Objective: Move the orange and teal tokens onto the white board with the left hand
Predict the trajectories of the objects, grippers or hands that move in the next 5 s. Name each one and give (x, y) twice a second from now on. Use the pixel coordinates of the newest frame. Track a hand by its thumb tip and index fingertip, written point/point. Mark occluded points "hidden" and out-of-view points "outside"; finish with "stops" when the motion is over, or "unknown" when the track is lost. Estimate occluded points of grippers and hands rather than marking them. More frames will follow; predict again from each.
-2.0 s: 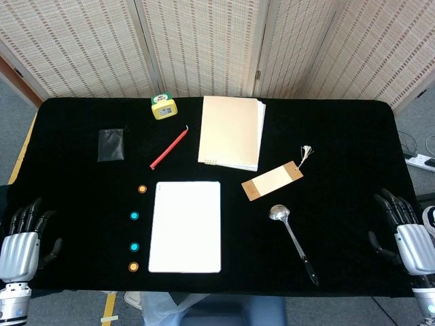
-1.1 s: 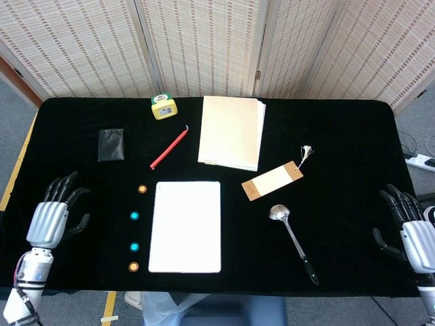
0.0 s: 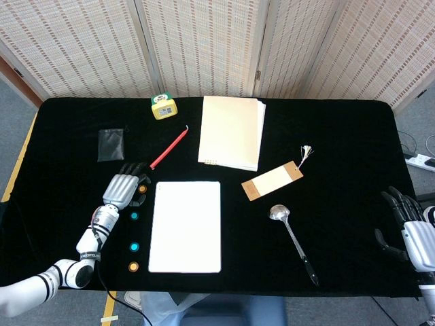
orange round token: (142, 189) (142, 189) (142, 189) (142, 189) (145, 188) (162, 204) (173, 205) stops
left robot hand: (145, 196)/(150, 182) (145, 196)/(148, 183) (144, 195)/(147, 184) (142, 194)/(145, 185) (145, 193)/(148, 183) (162, 210)/(167, 199) (163, 213)/(171, 197) (143, 236)/(151, 224) (134, 267)/(143, 256) (137, 273)/(145, 263) (136, 274)/(143, 263)
right robot hand: (377, 230)/(383, 193) (376, 229)/(381, 192) (377, 228)/(382, 192) (378, 228)/(384, 192) (378, 229)/(384, 192) (379, 230)/(385, 192) (379, 229)/(385, 192) (372, 229)/(377, 192) (369, 230)/(373, 192) stops

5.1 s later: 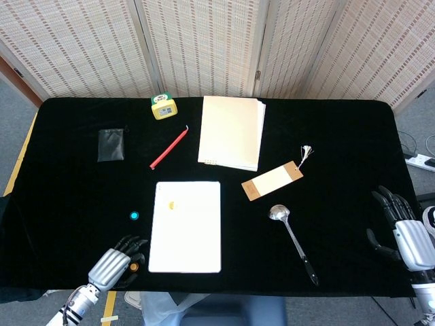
orange round token: (133, 267) (133, 267) (132, 265) (133, 257) (150, 226) (161, 207) (164, 205) stops
left robot hand: (136, 274)/(143, 263) (135, 273)/(140, 262) (133, 271)/(138, 260) (134, 263)/(138, 252) (151, 233)/(155, 222) (162, 213)/(167, 203) (164, 210)/(168, 200) (161, 209)/(165, 196) (145, 212)/(151, 196) (131, 221)/(134, 209) (132, 221)/(135, 210)
right robot hand: (368, 230)/(373, 192) (368, 229)/(372, 192) (368, 229)/(372, 192) (369, 229)/(373, 191) (372, 228)/(377, 190) (375, 229)/(381, 192) stops

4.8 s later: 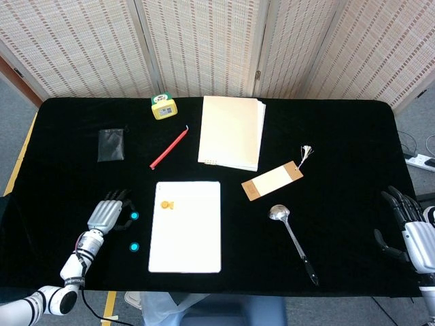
teal round token: (135, 216) (137, 215) (148, 215) (162, 218) stops
teal round token: (135, 247) (135, 247) (135, 247) (135, 247) (135, 247) (135, 247) (135, 247) (135, 247) (135, 247) (137, 245) (151, 232)
left robot hand: (131, 221)/(135, 210) (133, 221)/(137, 210) (145, 220)/(149, 209) (160, 223)/(163, 213) (160, 226)/(167, 210) (144, 230)/(151, 216) (136, 248)/(143, 234) (135, 252)/(141, 240) (134, 252)/(139, 241) (136, 250)/(140, 240) (149, 239)/(154, 228)
right robot hand: (376, 230)/(382, 192) (376, 230)/(381, 192) (377, 229)/(382, 192) (379, 231)/(386, 193) (379, 231)/(386, 193) (375, 230)/(381, 192) (372, 230)/(377, 192) (371, 231)/(376, 192) (372, 231)/(377, 192) (371, 231)/(376, 193) (369, 231)/(372, 194)

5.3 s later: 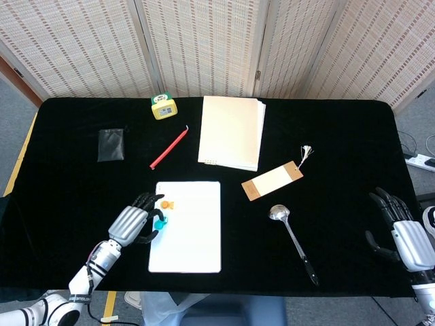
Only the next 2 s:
teal round token: (159, 225) (177, 219) stops
left robot hand: (157, 232)/(162, 220) (175, 225)/(181, 214) (175, 227)/(180, 217) (173, 224)/(182, 202) (118, 201)/(121, 176)
right robot hand: (367, 232)/(370, 194) (369, 232)/(372, 195) (370, 233)/(374, 196) (372, 232)/(377, 195) (382, 233)/(388, 195)

